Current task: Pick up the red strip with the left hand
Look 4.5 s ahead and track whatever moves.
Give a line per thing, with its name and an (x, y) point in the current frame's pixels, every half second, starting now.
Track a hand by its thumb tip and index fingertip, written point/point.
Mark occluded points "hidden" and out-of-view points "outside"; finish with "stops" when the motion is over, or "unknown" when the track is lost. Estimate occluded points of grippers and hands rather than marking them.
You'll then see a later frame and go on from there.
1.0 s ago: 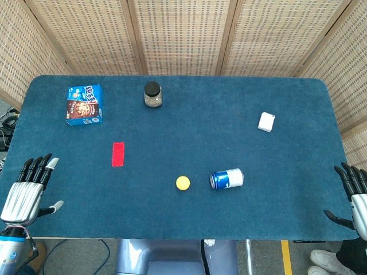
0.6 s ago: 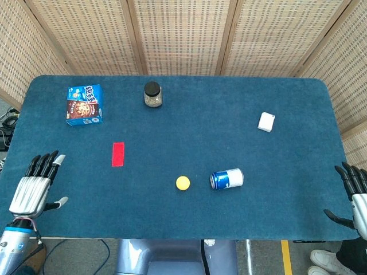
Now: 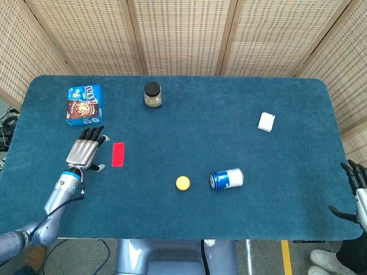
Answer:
left robot hand: (104, 166)/(109, 139) (106, 163)/(109, 143) (112, 169)/(113, 149) (115, 168)/(116, 149) (117, 166)/(118, 147) (118, 161)/(119, 143) (117, 158)/(119, 143) (115, 165)/(115, 156) (116, 163)/(117, 156) (116, 159)/(117, 155)

